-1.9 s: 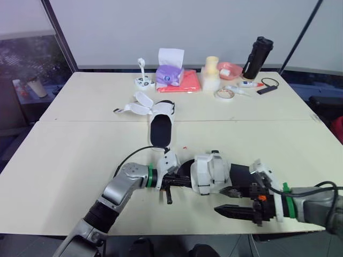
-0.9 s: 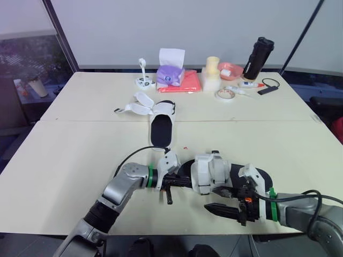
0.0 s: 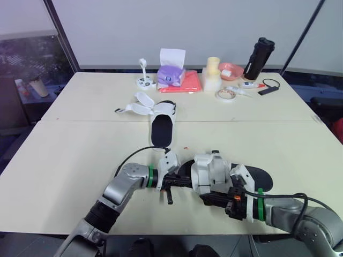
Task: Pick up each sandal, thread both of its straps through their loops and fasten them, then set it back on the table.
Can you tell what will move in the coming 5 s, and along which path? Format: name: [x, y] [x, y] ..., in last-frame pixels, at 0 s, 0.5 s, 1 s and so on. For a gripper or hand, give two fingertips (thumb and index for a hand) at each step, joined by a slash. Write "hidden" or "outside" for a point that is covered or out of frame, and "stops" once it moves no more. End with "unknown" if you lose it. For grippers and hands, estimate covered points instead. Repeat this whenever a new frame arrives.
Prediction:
left gripper: [202, 183]/[202, 180] [202, 183]/[202, 181] [202, 184]/[202, 181] [202, 184]/[202, 181] [203, 184]/[203, 182] [203, 184]/[203, 182] [203, 184]/[203, 182] [203, 184]/[203, 182] [203, 184]/[203, 182] [203, 185]/[203, 182] [192, 179]/[191, 177]
right gripper: [199, 196]/[203, 195] [198, 184]/[201, 185] [197, 172]/[199, 175] [200, 155]/[204, 156] [202, 145]/[211, 136] [197, 156]/[200, 150] [200, 156]/[202, 154] [204, 156]/[206, 154] [213, 149]/[219, 145] [230, 147]/[240, 141] [230, 175]/[235, 167]

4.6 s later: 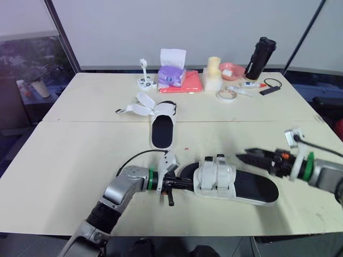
white and black strapped sandal: [228, 183] [226, 181] [225, 180] [239, 167] [252, 155] [266, 142] stops
white and black strapped sandal: [160, 122] [158, 120] [158, 118] [158, 118] [158, 118] [158, 117] [158, 117] [158, 117] [159, 117] [159, 117] [164, 129]
left gripper: [202, 185]/[202, 183] [189, 177]/[189, 175] [169, 149]/[168, 148] [171, 147]/[170, 145] [174, 145]/[173, 143] [177, 142]/[176, 141] [163, 125]/[162, 124] [154, 108]/[151, 107] [159, 100]/[156, 98] [163, 101]/[161, 99] [170, 115]/[168, 116]
right gripper: [235, 155]/[244, 150] [229, 179]/[233, 171] [217, 178]/[221, 172] [232, 158]/[235, 155] [246, 137]/[249, 137] [261, 116]/[263, 120] [241, 150]/[249, 151] [213, 157]/[223, 152] [200, 140]/[213, 135] [199, 136]/[212, 132] [209, 134]/[223, 131]

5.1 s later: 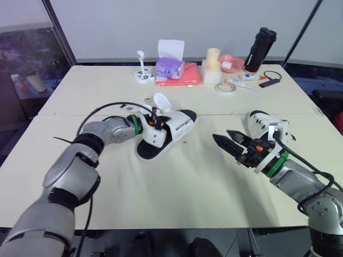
white and black strapped sandal: [267, 142] [267, 142] [267, 142] [267, 142] [264, 142] [260, 141] stops
white and black strapped sandal: [166, 132] [169, 149] [171, 159] [170, 159] [169, 160] [167, 161] [166, 161] [166, 161] stops
left gripper: [171, 118]/[170, 120] [175, 141]/[173, 143] [177, 152]/[174, 157] [166, 131]/[165, 147] [140, 112]/[149, 133] [133, 131]/[147, 146] [147, 149]/[158, 166] [155, 143]/[163, 156] [161, 129]/[161, 134] [159, 121]/[157, 124] [154, 117]/[152, 126]
right gripper: [212, 134]/[226, 131] [213, 134]/[227, 132] [213, 137]/[227, 134] [208, 149]/[219, 142] [202, 163]/[207, 155] [199, 164]/[201, 162] [190, 170]/[191, 167] [184, 173]/[184, 170] [182, 171]/[183, 168] stops

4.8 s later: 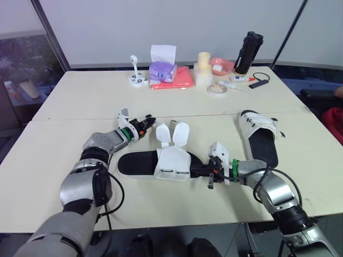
left gripper: [156, 118]/[153, 123] [152, 116]/[149, 131] [163, 120]/[160, 133] [159, 116]/[157, 119] [159, 116]/[158, 117] [162, 129]/[161, 131] [160, 134]/[157, 138] [150, 120]/[149, 132] [146, 116]/[142, 120] [150, 126]/[144, 125] [160, 136]/[155, 139]
right gripper: [181, 171]/[182, 168] [181, 171]/[182, 168] [181, 171]/[182, 168] [181, 171]/[182, 168] [181, 170]/[182, 167] [181, 167]/[182, 164] [181, 165]/[181, 163] [181, 164]/[181, 161] stops
human hand on the left: outside outside outside outside [325, 129]/[318, 126] [321, 133]/[314, 130] [319, 134]/[312, 131] [316, 130]/[309, 129] stops

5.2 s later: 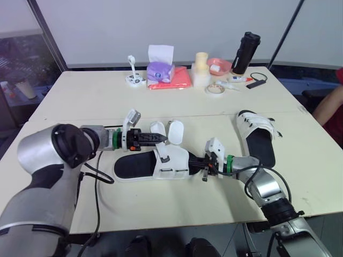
left gripper: [168, 138]/[163, 141] [169, 132]/[168, 133] [174, 147]/[173, 148] [176, 150]/[174, 152] [173, 153]/[172, 154] [171, 155]/[170, 156] [170, 154]/[168, 155] [172, 144]/[171, 145] [175, 152]/[174, 153] stops
human hand on the left: [314, 132]/[308, 130] [314, 132]/[308, 130] [315, 132]/[308, 130] [326, 108]/[321, 110] outside outside outside [334, 128]/[327, 130] [333, 127]/[326, 129] [326, 111]/[321, 114] outside
human hand on the right: outside outside outside [338, 126]/[326, 126] [335, 125]/[325, 127] [332, 125]/[323, 127] [331, 124]/[324, 126] [340, 120]/[335, 124] outside outside outside

